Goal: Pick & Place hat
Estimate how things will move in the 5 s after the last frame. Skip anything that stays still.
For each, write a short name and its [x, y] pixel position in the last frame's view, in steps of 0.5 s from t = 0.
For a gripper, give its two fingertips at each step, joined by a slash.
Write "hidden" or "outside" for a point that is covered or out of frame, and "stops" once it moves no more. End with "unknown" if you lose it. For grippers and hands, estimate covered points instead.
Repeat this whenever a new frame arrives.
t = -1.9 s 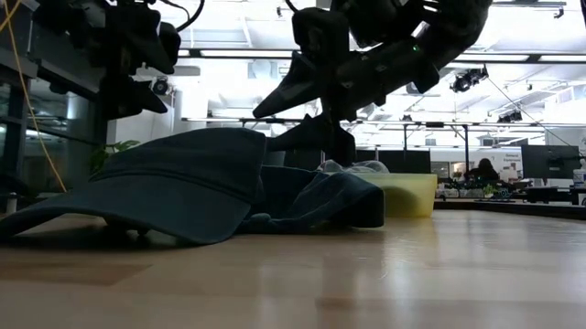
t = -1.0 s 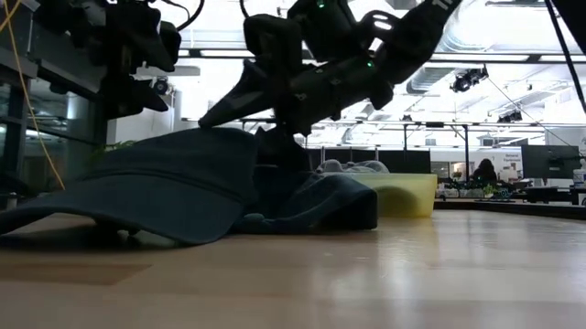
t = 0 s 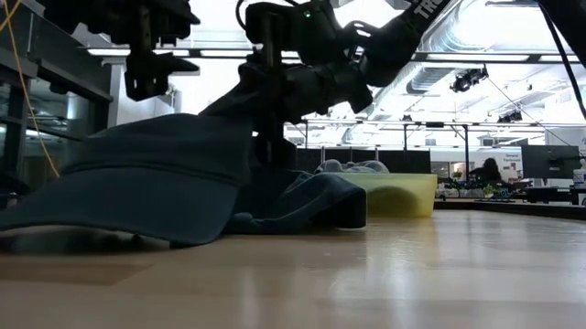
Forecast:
dark baseball cap: [136, 181] [192, 120] [248, 59] [284, 33] [292, 24] [298, 18] stops
blue denim cap: [283, 199] [296, 199] [310, 198] [315, 198] stops
robot's left gripper: [195, 66]/[196, 23] [209, 33]/outside outside [218, 14]/outside [214, 33]/[220, 1] [238, 22]/outside [262, 27]/outside [292, 14]/outside [301, 5]/outside [302, 12]/outside [294, 22]/outside
robot's right gripper: [204, 111]/[205, 113] [212, 62]/[212, 62] [261, 4]/[261, 4] outside outside outside outside outside outside outside outside

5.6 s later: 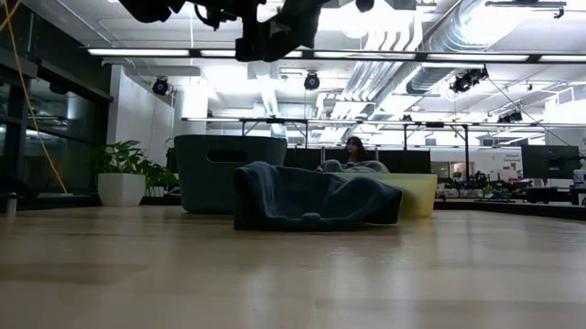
dark baseball cap: [295, 16] [292, 15] [289, 14] [291, 12] [303, 6] [312, 2] [316, 2] [318, 3] [322, 6] [325, 6] [328, 11]
robot's left gripper: [288, 26]/outside [287, 17]/outside outside outside outside outside outside outside outside stops

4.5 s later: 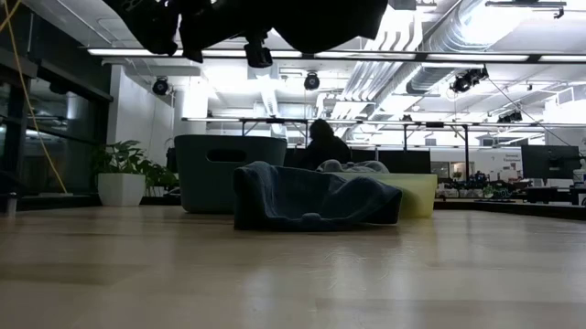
dark baseball cap: [325, 6] [328, 11] [330, 15] [324, 23] [305, 37] [286, 51] [278, 50] stops
robot's left gripper: outside outside [289, 4]/outside outside outside outside [230, 28]/[227, 13] [235, 26]/[233, 23] [233, 25]/[234, 28] [243, 24]/[246, 28] [238, 16]/[245, 18]
robot's right gripper: outside outside outside [358, 4]/[358, 4] [332, 23]/[332, 23] [286, 33]/[286, 33] [278, 31]/[279, 31] [278, 33]/[278, 33] [277, 32]/[277, 32] [277, 33]/[277, 33] [281, 37]/[281, 37]

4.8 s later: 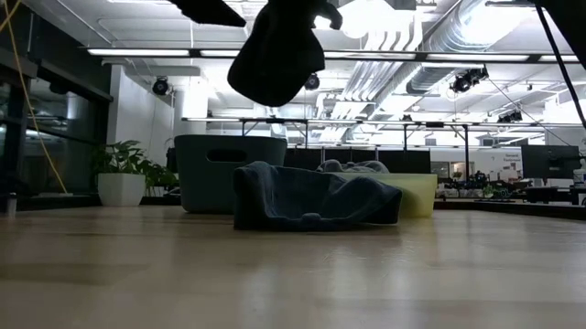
dark baseball cap: [278, 50] [276, 50] [273, 50] [269, 50] [265, 51] [260, 54] [257, 57] [258, 61] [260, 64] [258, 64] [255, 64]
robot's left gripper: [240, 21]/[244, 24] [240, 11]/[251, 14] [256, 12]/[273, 14] [253, 15]/[274, 21] [236, 20]/[259, 30] [233, 18]/[255, 32] [226, 19]/[246, 36] [232, 11]/[251, 30] [241, 6]/[261, 23] [254, 10]/[271, 27] [252, 15]/[267, 28]
robot's right gripper: [281, 37]/[281, 37] [282, 37]/[282, 37] [277, 37]/[278, 37] [277, 37]/[277, 37] [274, 37]/[274, 37] [272, 39]/[272, 39] [274, 47]/[274, 47] [278, 51]/[278, 51] [274, 51]/[274, 51] [268, 47]/[268, 47] [262, 41]/[262, 41]

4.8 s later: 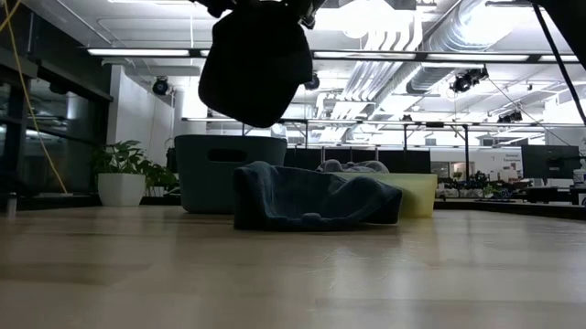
dark baseball cap: [256, 63] [252, 65] [247, 66] [245, 77] [246, 98] [243, 115] [244, 129] [246, 140] [244, 148] [243, 156] [243, 156]
robot's left gripper: [253, 12]/[270, 28] [258, 22]/[261, 24] [254, 28]/[254, 28] [249, 41]/[249, 41] [248, 62]/[248, 62] [247, 77]/[247, 77] [244, 88]/[244, 88] [250, 112]/[250, 112] [242, 126]/[242, 126] [246, 134]/[246, 134] [249, 129]/[249, 129]
robot's right gripper: [264, 42]/[264, 42] [261, 39]/[261, 39] [263, 39]/[264, 39] [287, 34]/[295, 34] [307, 28]/[314, 30] [309, 27]/[317, 28] [308, 25]/[317, 26] [305, 20]/[314, 22] [304, 18]/[313, 21] [299, 13]/[308, 18] [299, 13]/[308, 18]

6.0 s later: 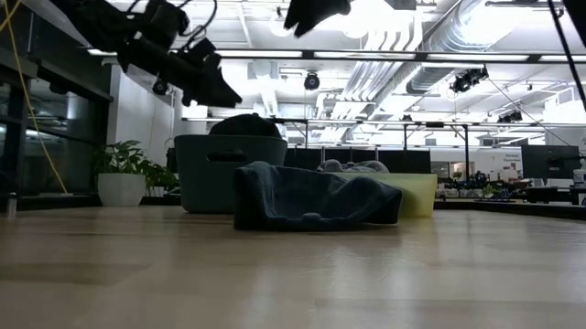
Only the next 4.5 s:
dark baseball cap: [243, 155] [242, 157] [242, 159] [240, 161] [234, 166] hidden [232, 172] stops
robot's left gripper: [235, 106]/[241, 101] [222, 77]/[226, 67] [216, 60]/[215, 42] [203, 47]/[199, 26] [191, 45]/[188, 24] [191, 44]/[188, 23] [191, 44]/[188, 23] [190, 48]/[188, 27] [188, 52]/[186, 32] [187, 54]/[185, 33]
robot's right gripper: [288, 26]/[297, 33] [282, 73]/[282, 73] [277, 97]/[277, 97] [272, 134]/[272, 134] [265, 138]/[265, 138] [257, 152]/[257, 153] [265, 142]/[265, 142] [286, 106]/[286, 106] [315, 97]/[315, 97] [326, 74]/[326, 74]

